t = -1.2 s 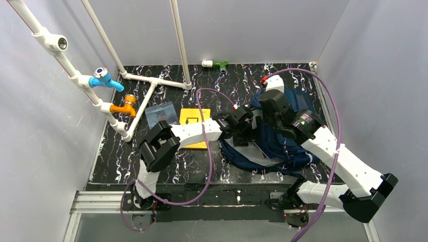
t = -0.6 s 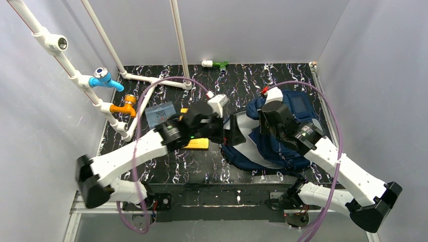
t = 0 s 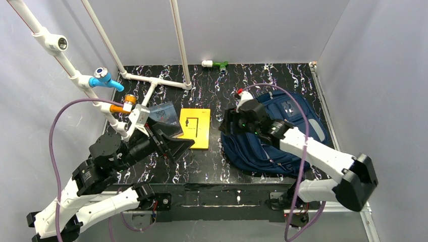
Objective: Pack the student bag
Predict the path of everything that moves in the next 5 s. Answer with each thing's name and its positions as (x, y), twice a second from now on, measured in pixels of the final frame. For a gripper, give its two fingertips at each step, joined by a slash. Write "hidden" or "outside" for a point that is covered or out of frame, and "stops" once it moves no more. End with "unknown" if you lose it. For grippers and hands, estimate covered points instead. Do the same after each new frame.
blue Nineteen Eighty-Four book: (163, 120) (163, 120) (161, 121) (157, 121) (164, 114) (185, 99) (209, 81) (223, 78) (225, 82) (218, 90) (206, 107)
robot's left gripper: (182, 125)/(195, 138) (167, 133)/(181, 145) (159, 134)/(174, 147) (159, 135)/(173, 148) (160, 134)/(176, 144) (181, 128)/(197, 130) (214, 117)/(226, 111) (221, 100)/(231, 92) (222, 92)/(224, 90) (210, 104)/(212, 104) (194, 125)/(196, 125)
robot's right gripper: (219, 128)/(231, 126) (182, 134)/(191, 138) (172, 129)/(180, 133) (166, 130)/(169, 132) (171, 128)/(173, 130) (200, 104)/(200, 107) (221, 92)/(219, 94) (235, 94)/(233, 96) (235, 97)/(233, 99) (236, 113)/(247, 118) (228, 146)/(243, 138)

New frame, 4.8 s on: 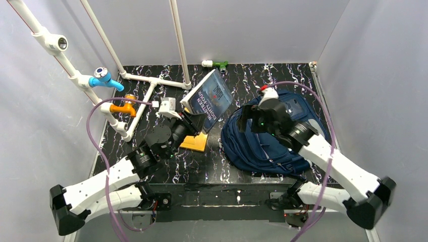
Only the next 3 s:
blue Nineteen Eighty-Four book: (208, 101) (203, 114) (197, 124) (191, 135) (200, 140) (223, 138) (247, 134)
robot's left gripper: (203, 112)/(205, 112) (183, 136)/(185, 137) (181, 142)/(183, 142) (184, 144)/(186, 144) (194, 145)/(196, 145) (222, 143)/(223, 142) (249, 134)/(250, 133)
robot's right gripper: (237, 123)/(256, 123) (232, 154)/(245, 144) (237, 153)/(250, 142) (244, 148)/(247, 146) (253, 134)/(253, 134) (260, 125)/(260, 125) (262, 125)/(262, 124)

